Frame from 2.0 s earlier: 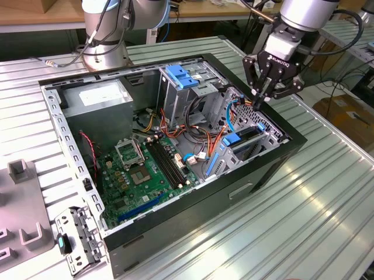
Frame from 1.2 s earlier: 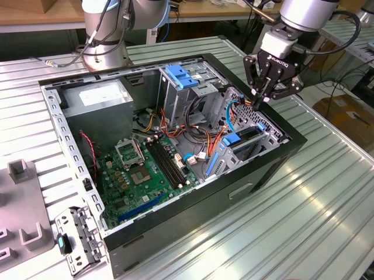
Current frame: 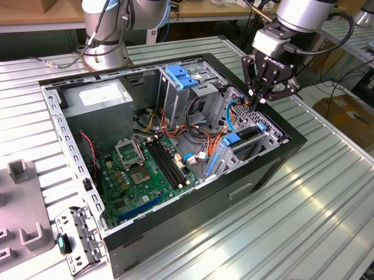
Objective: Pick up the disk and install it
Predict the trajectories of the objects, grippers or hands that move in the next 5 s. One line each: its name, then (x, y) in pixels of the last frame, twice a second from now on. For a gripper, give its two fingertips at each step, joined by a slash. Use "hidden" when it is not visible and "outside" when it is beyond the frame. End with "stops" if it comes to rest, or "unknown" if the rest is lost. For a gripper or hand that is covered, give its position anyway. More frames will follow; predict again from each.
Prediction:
multicolored SATA power cable: (240, 107) (240, 107) (240, 107) (240, 107) (240, 107) (239, 108) (238, 110) (239, 113) (239, 114) stops
gripper: (253, 104)/(255, 106) (253, 105)/(255, 107) (253, 105)/(255, 107) (253, 105)/(255, 107) (253, 105)/(255, 107) (253, 108)/(255, 110) (251, 111)/(253, 112) (253, 116)/(255, 118) (252, 118)/(254, 120) (252, 120)/(254, 122) (252, 122)/(254, 124)

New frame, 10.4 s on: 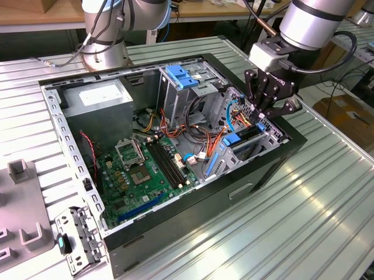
gripper: (255, 120)/(255, 120) (253, 121)/(253, 121) (250, 122)/(250, 122) (251, 121)/(251, 121) (253, 117)/(253, 117) (255, 111)/(255, 111) (250, 105)/(250, 106) (244, 99)/(244, 99) (238, 93)/(238, 93) (236, 91)/(236, 91) (239, 93)/(239, 93)

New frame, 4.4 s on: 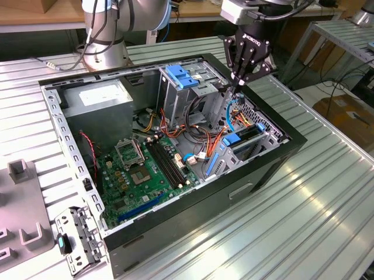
gripper: (236, 90)/(236, 91) (238, 93)/(239, 93) (238, 92)/(242, 96) (237, 91)/(244, 96) (237, 92)/(243, 96) (236, 93)/(242, 97) (238, 94)/(244, 98) (240, 96)/(246, 101) (240, 99)/(246, 103) (243, 102)/(245, 103) (243, 102)/(245, 103)

